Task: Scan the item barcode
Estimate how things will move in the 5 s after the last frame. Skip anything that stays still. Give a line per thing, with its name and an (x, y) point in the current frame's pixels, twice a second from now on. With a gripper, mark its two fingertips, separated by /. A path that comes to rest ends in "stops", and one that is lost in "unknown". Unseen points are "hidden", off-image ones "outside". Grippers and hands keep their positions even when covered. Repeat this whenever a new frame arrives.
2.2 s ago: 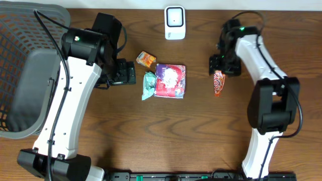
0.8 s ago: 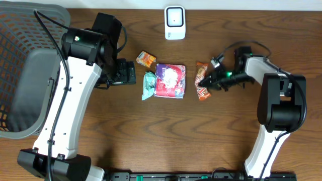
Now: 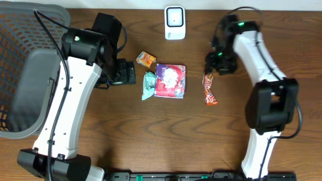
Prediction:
red-orange candy bar: (208, 85) (210, 87) (190, 33) (192, 16) (246, 44) (281, 60) (285, 60) stops
purple and red square packet: (170, 81) (170, 81) (170, 81) (170, 81) (170, 81) (170, 81) (170, 81) (179, 76) (202, 64) (212, 65) (209, 70)
robot's right gripper: (206, 74)/(219, 74) (209, 87)/(209, 87) (193, 15)/(193, 15) (178, 16)/(178, 16) (266, 32)/(266, 32) (269, 41)/(281, 44) (194, 49)/(212, 50) (175, 89)/(177, 89) (209, 70)/(209, 70) (229, 64)/(229, 64) (202, 81)/(211, 79)

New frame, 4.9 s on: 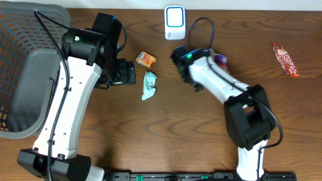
purple and red square packet: (211, 68) (199, 78) stops
robot's right gripper: (215, 79)/(219, 78) (177, 83)/(193, 78) (187, 71)/(202, 68) (195, 57)/(208, 55) (198, 80)/(210, 79) (192, 79)/(207, 80) (188, 76)/(206, 73) (169, 80)/(191, 70) (166, 78)/(188, 68) (151, 84)/(172, 76) (144, 88)/(165, 77)

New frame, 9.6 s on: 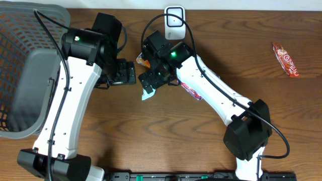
robot's right gripper: (144, 87)/(165, 76) (144, 87)/(165, 76) (144, 87)/(165, 76) (144, 87)/(165, 76) (144, 87)/(165, 76) (144, 87)/(165, 76) (144, 87)/(165, 76) (144, 87)/(165, 76) (144, 87)/(165, 76) (144, 87)/(165, 76) (138, 87)/(158, 76)

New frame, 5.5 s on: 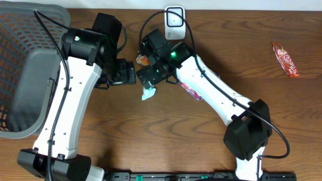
robot's right gripper: (142, 81)/(164, 69) (174, 71)/(196, 61) (182, 76)/(205, 67) (186, 88)/(208, 80) (190, 99)/(211, 90) (184, 104)/(203, 94) (186, 103)/(204, 94) (185, 93)/(204, 83) (185, 83)/(203, 73) (182, 85)/(197, 76) (192, 85)/(193, 85)

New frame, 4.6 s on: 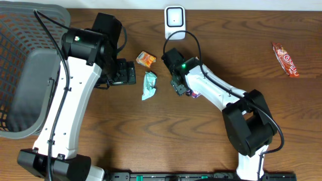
purple and red square packet: (195, 78) (196, 79) (193, 72) (202, 83) (218, 86) (218, 86) (217, 87) (202, 75) (200, 57) (209, 67) (209, 84)
robot's right gripper: (182, 87)/(197, 78) (193, 84)/(193, 84) (186, 72)/(186, 72) (207, 81)/(209, 85) (222, 72)/(238, 79) (221, 81)/(240, 86) (222, 89)/(222, 89) (208, 66)/(208, 66) (204, 54)/(204, 54) (219, 69)/(219, 69) (213, 88)/(219, 89)

